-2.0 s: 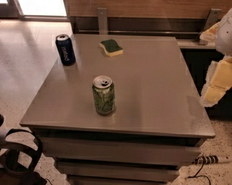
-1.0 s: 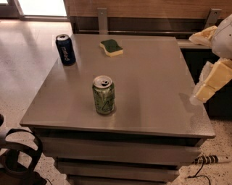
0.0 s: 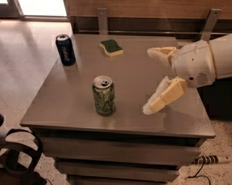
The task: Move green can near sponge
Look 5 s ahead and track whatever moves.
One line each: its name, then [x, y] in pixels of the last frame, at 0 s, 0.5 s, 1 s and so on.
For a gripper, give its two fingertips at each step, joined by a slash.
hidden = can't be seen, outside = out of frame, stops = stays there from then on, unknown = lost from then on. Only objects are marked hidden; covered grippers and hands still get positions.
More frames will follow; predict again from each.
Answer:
robot gripper: [146, 111]/[149, 52] [131, 110]/[138, 54] [126, 110]/[135, 55] [119, 111]/[131, 59] [113, 113]/[127, 65] [108, 116]/[123, 70] [105, 118]/[119, 73] [100, 111]/[112, 76] [99, 107]/[110, 79] [98, 103]/[107, 82] [98, 98]/[107, 79]

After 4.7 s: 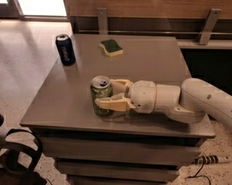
green soda can: [102, 96] [103, 90] [108, 74] [113, 55] [119, 37] [128, 32] [136, 35] [142, 40] [142, 42] [138, 40] [137, 41]
robot gripper: [97, 102]/[107, 82] [98, 95]/[108, 77] [103, 78]/[113, 63] [108, 58]/[117, 45] [114, 39]/[123, 28] [123, 34]/[132, 25] [131, 36]/[141, 29] [137, 41]/[146, 35] [137, 43]/[146, 37] [133, 41]/[142, 34] [132, 41]/[141, 34]

